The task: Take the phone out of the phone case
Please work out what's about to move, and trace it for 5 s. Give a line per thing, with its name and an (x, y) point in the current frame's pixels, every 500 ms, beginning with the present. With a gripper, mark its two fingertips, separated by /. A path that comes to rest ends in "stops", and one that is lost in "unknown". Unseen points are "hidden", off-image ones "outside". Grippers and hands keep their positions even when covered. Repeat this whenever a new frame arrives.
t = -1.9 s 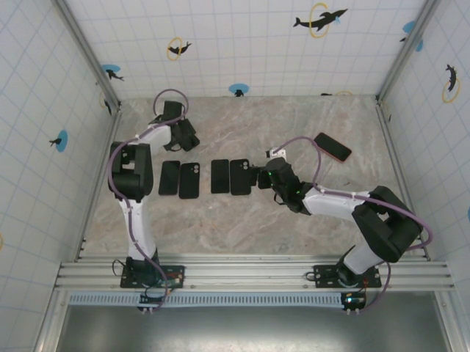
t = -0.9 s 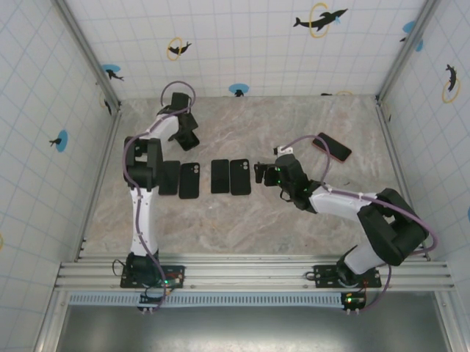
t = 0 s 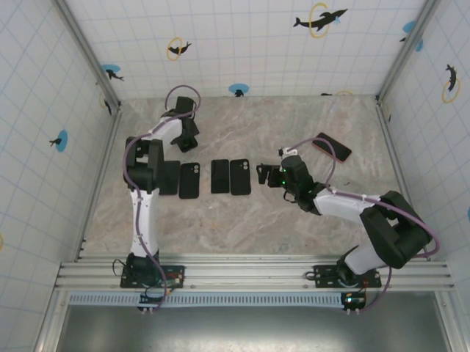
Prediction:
dark green phone with black screen: (186, 138) (186, 138) (189, 132) (206, 139) (220, 145) (229, 147) (234, 145) (246, 141) (259, 135) (261, 131) (261, 130)
black phone case: (186, 138) (186, 138) (189, 132) (206, 139) (220, 145) (229, 147) (234, 145) (246, 141) (259, 135) (261, 131) (261, 130)
robot's left gripper: (175, 139)/(191, 133) (177, 140)/(192, 133) (180, 132)/(195, 123) (195, 139)/(211, 130) (213, 145)/(229, 137) (222, 148)/(238, 140) (221, 147)/(240, 139) (235, 131)/(250, 122) (253, 125)/(261, 119) (259, 120)/(260, 118) (261, 118)/(261, 117)
robot's right gripper: (258, 167)/(281, 167) (257, 167)/(280, 168) (253, 163)/(272, 165) (242, 160)/(255, 163) (231, 158)/(239, 160) (231, 156)/(234, 157) (233, 156)/(235, 157) (251, 151)/(251, 152) (263, 145)/(263, 146) (265, 141)/(264, 142) (268, 143)/(266, 145)

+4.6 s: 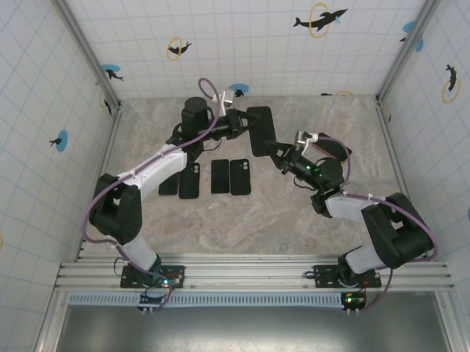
dark green phone with black screen: (261, 131) (261, 129) (267, 126) (272, 123) (275, 123) (277, 123) (279, 121) (280, 119) (280, 118) (283, 121) (282, 127)
black phone case: (261, 131) (261, 129) (267, 126) (272, 123) (275, 123) (277, 123) (279, 121) (280, 119) (280, 118) (283, 121) (282, 127)
robot's left gripper: (259, 120)/(260, 119) (260, 117)/(260, 116) (261, 110)/(261, 108) (267, 114)/(268, 112) (269, 112)/(270, 111) (272, 113)/(272, 111) (274, 110)/(274, 108) (274, 110)/(275, 108) (275, 108)/(276, 106) (279, 111)/(279, 109) (278, 112)/(279, 111)
robot's right gripper: (266, 142)/(265, 143) (268, 143)/(267, 146) (268, 154)/(271, 153) (274, 149)/(276, 148) (273, 148)/(274, 148) (274, 150)/(275, 150) (276, 147)/(278, 145) (277, 145)/(277, 145) (277, 144)/(278, 144) (281, 143)/(282, 143) (284, 148)/(289, 146)

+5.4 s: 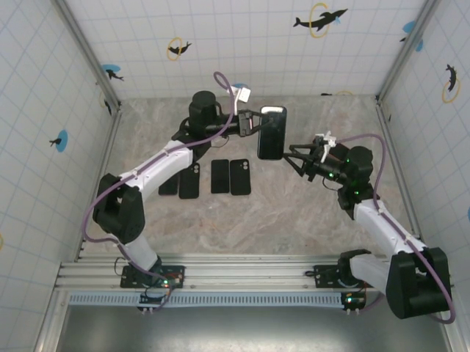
dark green phone with black screen: (272, 133) (269, 137) (268, 140) (268, 140) (268, 140) (267, 138) (268, 139) (271, 139) (270, 132) (268, 123) (269, 125)
black phone case: (272, 133) (269, 137) (268, 140) (268, 140) (268, 140) (267, 138) (268, 139) (271, 139) (270, 132) (268, 123) (269, 125)
robot's left gripper: (273, 120)/(273, 120) (270, 125)/(271, 126) (270, 128)/(271, 129) (270, 128)/(270, 129) (270, 128)/(270, 129) (270, 127)/(270, 128) (273, 130)/(273, 131) (273, 125)/(273, 126) (272, 121)/(272, 121) (265, 109)/(264, 108) (264, 112)/(264, 111)
robot's right gripper: (284, 154)/(290, 147) (273, 167)/(274, 162) (270, 169)/(270, 167) (270, 170)/(270, 167) (270, 169)/(270, 167) (269, 166)/(269, 164) (271, 161)/(271, 159) (271, 159)/(272, 155) (272, 152)/(274, 146) (277, 136)/(278, 136) (277, 134)/(277, 134)

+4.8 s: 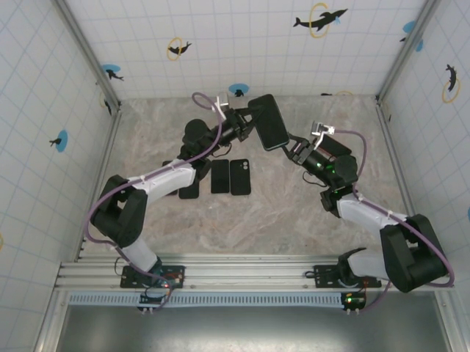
dark green phone with black screen: (268, 122) (272, 129) (281, 124) (289, 122) (287, 121) (287, 123) (288, 127) (289, 127) (290, 125) (287, 129) (281, 142)
black phone case: (268, 122) (272, 129) (281, 125) (289, 122) (287, 122) (287, 124) (288, 128) (289, 128) (291, 127) (293, 130) (296, 139)
robot's left gripper: (264, 110)/(264, 109) (266, 121)/(266, 116) (263, 129)/(265, 117) (272, 147)/(273, 136) (278, 145)/(278, 136) (283, 147)/(282, 139) (284, 142)/(283, 136) (286, 137)/(286, 135) (287, 136)/(287, 135) (289, 134)/(289, 133) (280, 143)/(279, 141)
robot's right gripper: (277, 133)/(277, 134) (278, 139)/(278, 139) (286, 135)/(286, 135) (293, 131)/(293, 131) (291, 131)/(291, 131) (290, 134)/(290, 134) (291, 139)/(291, 139) (292, 138)/(292, 138) (292, 139)/(292, 139) (295, 138)/(296, 138) (311, 137)/(311, 137)

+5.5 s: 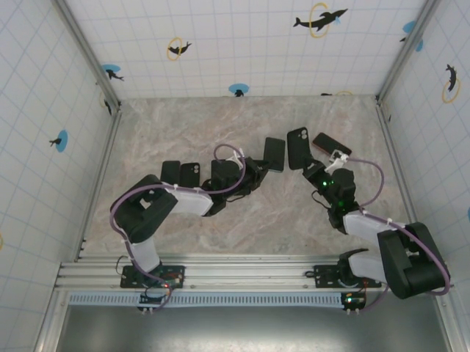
dark green phone with black screen: (274, 155) (269, 164) (268, 169) (268, 170) stops
black phone case: (299, 148) (300, 161) (300, 165) (299, 166) (299, 167) (298, 168) (297, 170) (294, 171) (290, 171) stops
robot's left gripper: (272, 163)/(272, 162) (266, 174)/(266, 172) (266, 176)/(267, 175) (266, 179)/(268, 174) (266, 186)/(269, 178) (264, 188)/(268, 178) (260, 193)/(264, 183) (261, 188)/(265, 176) (259, 182)/(265, 169) stops
robot's right gripper: (303, 156)/(303, 157) (304, 168)/(305, 169) (305, 172)/(305, 172) (304, 173)/(304, 173) (303, 174)/(303, 174) (303, 174)/(303, 175) (302, 178)/(302, 178) (297, 178)/(297, 178) (292, 176)/(292, 177) (289, 176)/(294, 181) (288, 178)/(297, 182)

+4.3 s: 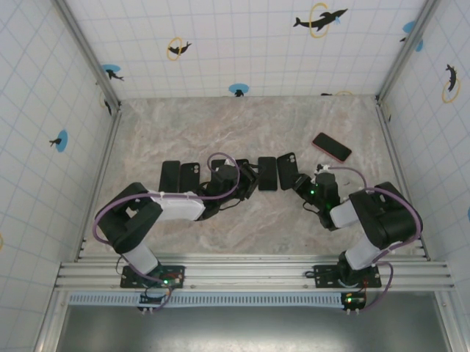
robot's left gripper: (258, 181)/(264, 168) (259, 182)/(265, 169) (259, 183)/(266, 170) (257, 178)/(266, 164) (259, 172)/(270, 159) (260, 166)/(270, 153) stops
robot's right gripper: (290, 175)/(293, 178) (288, 176)/(297, 181) (287, 179)/(298, 183) (301, 162)/(320, 167) (318, 148)/(341, 148) (322, 149)/(344, 141) (322, 147)/(341, 139) (322, 154)/(339, 146) (321, 158)/(338, 148) (323, 157)/(336, 148) (322, 155)/(336, 148)

